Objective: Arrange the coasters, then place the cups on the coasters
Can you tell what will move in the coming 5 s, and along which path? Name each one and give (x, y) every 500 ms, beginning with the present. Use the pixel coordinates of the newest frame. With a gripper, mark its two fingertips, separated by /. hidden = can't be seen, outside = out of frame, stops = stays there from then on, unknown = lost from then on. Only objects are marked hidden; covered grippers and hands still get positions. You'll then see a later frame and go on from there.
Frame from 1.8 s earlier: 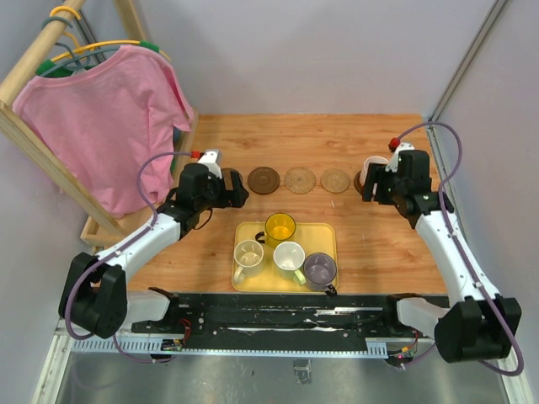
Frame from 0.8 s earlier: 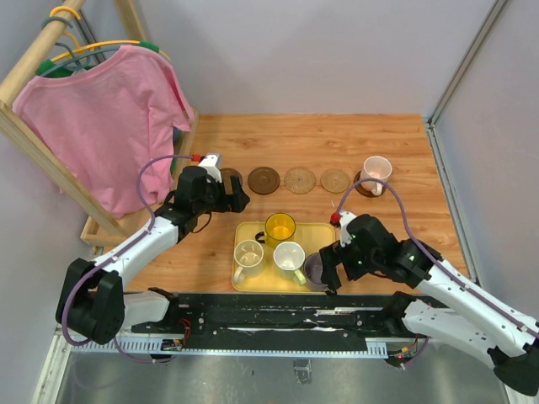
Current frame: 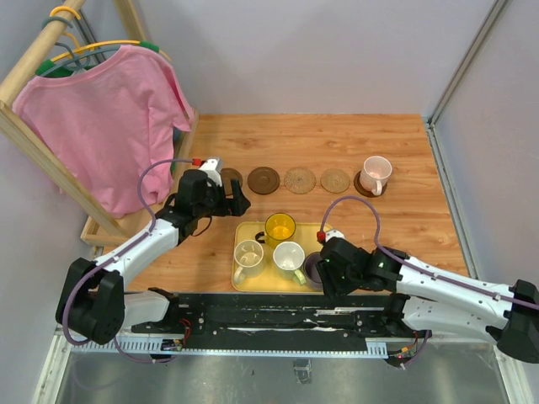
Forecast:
purple mug: (318, 270) (319, 268) (322, 264) (324, 260) (325, 228) (332, 189) (338, 173) stops
robot's left gripper: (226, 202)/(250, 203) (226, 202)/(250, 203) (226, 203)/(250, 205) (226, 204)/(250, 205) (226, 204)/(250, 205) (228, 197)/(252, 198) (231, 188)/(255, 189) stops
robot's right gripper: (326, 292)/(340, 285) (327, 291)/(337, 287) (326, 288)/(336, 284) (330, 284)/(334, 282) (326, 251)/(330, 250) (338, 207)/(342, 206) (340, 188)/(344, 187) stops

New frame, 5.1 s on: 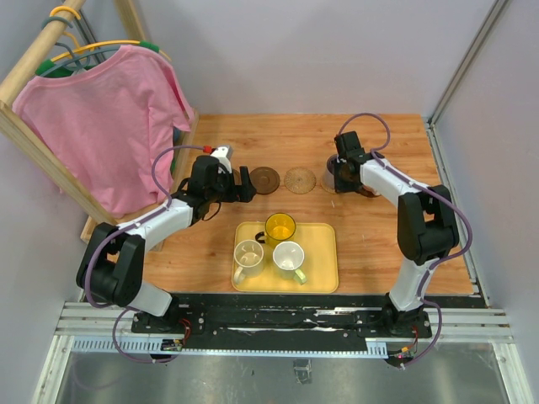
pale green mug with white interior: (289, 261) (289, 261) (289, 261) (289, 261) (289, 261) (289, 261) (289, 261) (289, 261) (289, 259) (293, 257) (308, 227)
robot's left gripper: (232, 190)/(256, 191) (233, 191)/(257, 192) (233, 191)/(257, 192) (233, 191)/(257, 192) (232, 190)/(255, 192) (231, 195)/(254, 197) (230, 198)/(254, 200) (229, 206)/(252, 207) (228, 208)/(252, 210) (228, 208)/(251, 210) (227, 202)/(251, 204)
robot's right gripper: (339, 191)/(343, 191) (339, 192)/(342, 191) (331, 191)/(349, 190) (327, 189)/(349, 187) (310, 234)/(335, 228) (302, 257)/(325, 244) (295, 280)/(316, 265) (295, 283)/(309, 274) (294, 278)/(302, 274) (301, 283)/(305, 281) (316, 245)/(320, 243)

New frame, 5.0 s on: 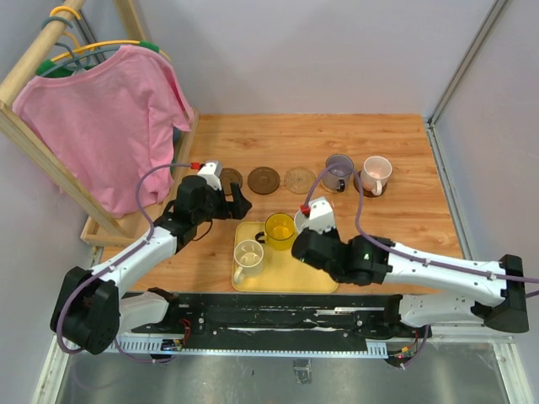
pale green mug with white interior: (308, 227) (316, 175) (307, 165) (305, 165) (303, 166) stops
robot's left gripper: (227, 202)/(251, 204) (230, 189)/(254, 192) (229, 184)/(255, 185) (228, 185)/(253, 186) (229, 186)/(254, 188) (229, 187)/(254, 188) (229, 187)/(254, 188) (230, 187)/(254, 188) (231, 188)/(255, 189) (245, 199)/(268, 208) (251, 219)/(271, 236)
robot's right gripper: (315, 246)/(320, 244) (320, 196)/(324, 195) (308, 182)/(311, 181) (302, 180)/(305, 180) (301, 181)/(305, 180) (302, 186)/(306, 186) (302, 188)/(306, 187) (299, 187)/(307, 186) (294, 182)/(313, 179) (305, 175)/(329, 172) (310, 182)/(338, 180)

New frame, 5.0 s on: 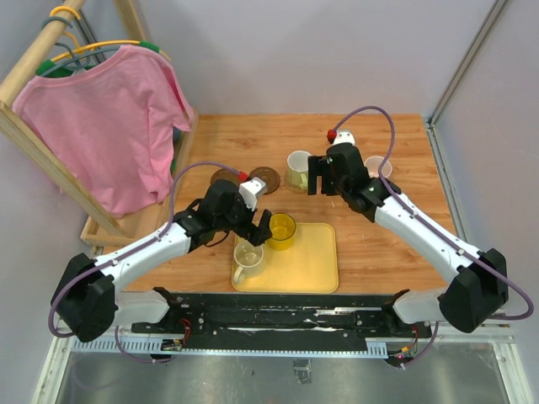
yellow glass mug: (279, 231) (280, 231) (282, 229) (284, 226) (284, 221) (274, 194) (260, 175) (256, 165) (261, 168) stops
robot's left gripper: (252, 219)/(272, 235) (248, 225)/(269, 242) (253, 226)/(269, 238) (264, 233)/(268, 236) (267, 235)/(270, 237) (259, 211)/(262, 213) (251, 190)/(255, 191) (251, 179)/(254, 179) (253, 183)/(257, 182) (257, 186)/(261, 186) (259, 185)/(263, 185)
robot's right gripper: (310, 182)/(337, 179) (312, 185)/(340, 183) (310, 187)/(338, 184) (308, 191)/(336, 188) (308, 195)/(336, 193) (317, 201)/(344, 200) (334, 230)/(349, 229) (335, 233)/(346, 233) (333, 236)/(342, 235) stops

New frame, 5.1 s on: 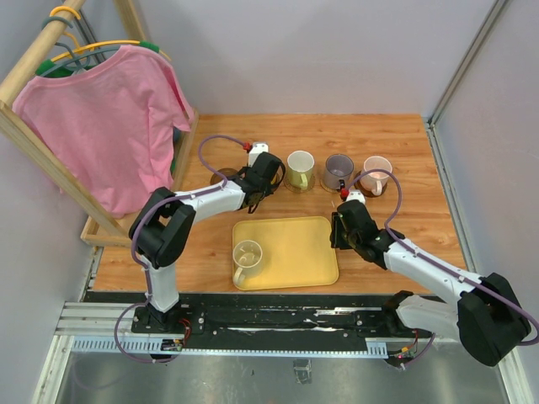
cream mug: (248, 259) (248, 259) (248, 259) (248, 259) (248, 260) (250, 260) (253, 261) (254, 261) (252, 259) (253, 256) (247, 221)
yellow tray: (285, 253) (285, 253) (285, 253) (285, 253) (285, 254) (288, 255) (291, 258) (293, 260) stops
robot's left gripper: (259, 185)/(263, 185) (255, 188)/(272, 187) (252, 189)/(272, 188) (239, 196)/(262, 195) (237, 220)/(259, 224) (234, 250)/(258, 257) (236, 266)/(259, 273) (236, 277)/(256, 282) (246, 275)/(251, 276) (247, 271)/(251, 272) (240, 234)/(244, 235)
robot's right gripper: (331, 237)/(340, 237) (331, 237)/(340, 236) (330, 237)/(339, 236) (331, 240)/(338, 239) (332, 241)/(333, 241) (338, 247)/(338, 247) (341, 251)/(342, 251) (343, 255)/(344, 255) stops

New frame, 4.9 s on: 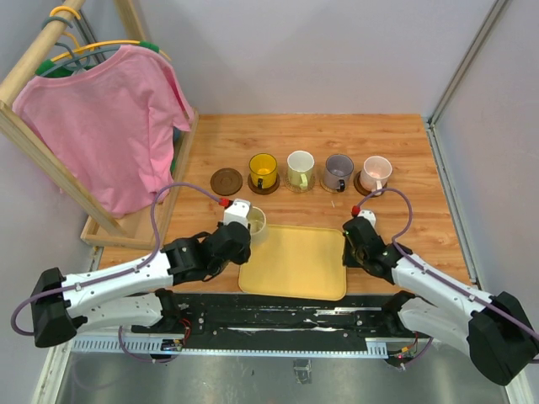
cream mug: (253, 226) (226, 200) (223, 188) (223, 175) stops
robot's left gripper: (245, 240)/(249, 241) (223, 213)/(227, 213) (221, 201)/(225, 200) (220, 190)/(224, 190) (221, 182)/(224, 182) (223, 184)/(227, 184) (223, 185)/(227, 185) (222, 185)/(226, 185) (222, 186)/(226, 185) (213, 182)/(233, 180) (204, 167)/(228, 164)
robot's right gripper: (344, 257)/(345, 257) (340, 251)/(341, 251) (343, 257)/(344, 257) (336, 258)/(350, 258) (336, 249)/(357, 250) (343, 240)/(365, 242) (344, 242)/(366, 244) (344, 243)/(366, 245) (343, 243)/(365, 245) (342, 244)/(364, 246) (347, 237)/(372, 240)

